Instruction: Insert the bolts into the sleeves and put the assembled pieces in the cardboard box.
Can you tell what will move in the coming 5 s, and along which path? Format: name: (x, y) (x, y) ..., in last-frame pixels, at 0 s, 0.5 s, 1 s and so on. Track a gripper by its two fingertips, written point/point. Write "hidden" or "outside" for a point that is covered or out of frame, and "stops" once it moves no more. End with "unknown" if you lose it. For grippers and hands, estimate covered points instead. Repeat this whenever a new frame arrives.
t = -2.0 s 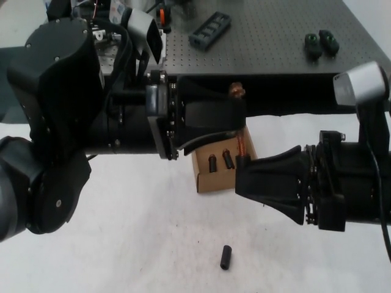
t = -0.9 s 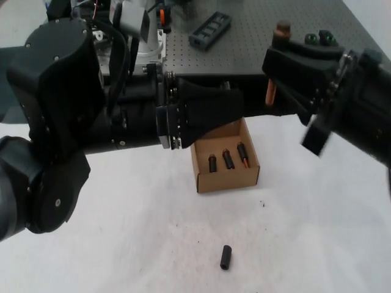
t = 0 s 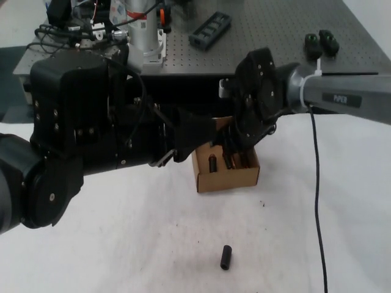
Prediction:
copper bolt in black sleeve: (229, 161) (224, 162) (220, 164) (220, 164) (220, 164) hidden (220, 164) hidden hidden hidden hidden
left gripper: (216, 128)/(204, 122) (211, 125)/(200, 120) (207, 122)/(196, 117) (193, 114)/(182, 110) (163, 100)/(152, 97) (162, 110)/(148, 104) (182, 154)/(161, 138) (227, 244)/(243, 220) (252, 292)/(264, 282) (251, 292)/(259, 287) (249, 292)/(254, 292)
right gripper: (229, 156)/(239, 154) (236, 159)/(249, 157) (243, 187)/(258, 184) (237, 257)/(255, 254) (216, 263)/(233, 260) (225, 255)/(237, 253) (258, 236)/(268, 234) (338, 233)/(345, 230) (358, 245)/(365, 241) (360, 244)/(366, 241) (361, 244)/(368, 240)

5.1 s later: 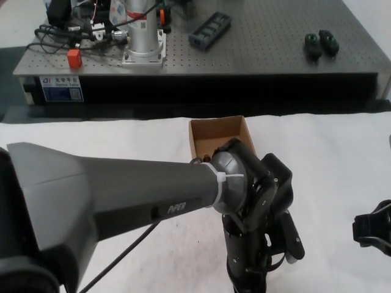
black sleeve: hidden hidden (263, 203) (237, 152) (243, 131) (246, 120) (255, 96) (266, 72) (273, 60) (271, 54) (248, 86)
copper bolt: hidden hidden (239, 84) (245, 76) (244, 77) (249, 69) (261, 47) (271, 24) (272, 13) (277, 16) (251, 70)
left gripper: (249, 292)/(253, 292) (247, 156)/(246, 159) (248, 68)/(245, 73) (253, 57)/(250, 63) (252, 57)/(249, 63) (255, 61)/(250, 69) (261, 64)/(250, 76) (263, 69)/(250, 83) (263, 70)/(250, 84) (254, 77)/(242, 88) (216, 112)/(200, 109)
right gripper: (362, 244)/(368, 240) (310, 238)/(314, 233) (258, 209)/(261, 203) (231, 157)/(234, 152) (236, 136)/(239, 132) (238, 126)/(242, 122) (246, 102)/(251, 99) (257, 78)/(262, 74) (264, 68)/(269, 63) (261, 61)/(267, 57) (241, 91)/(248, 88)

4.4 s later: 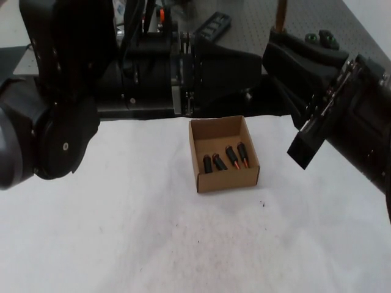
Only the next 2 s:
black sleeve: (276, 48) (252, 80) (229, 112) (225, 141) (227, 155)
copper bolt: (282, 5) (256, 59) (231, 113) (227, 144) (229, 157)
left gripper: (261, 70)/(250, 84) (223, 105)/(209, 105) (185, 141)/(167, 126) (151, 207)/(140, 180) (117, 270)/(113, 224)
right gripper: (265, 55)/(271, 51) (245, 85)/(252, 82) (225, 115)/(232, 113) (220, 144)/(230, 141) (227, 142)/(242, 139)

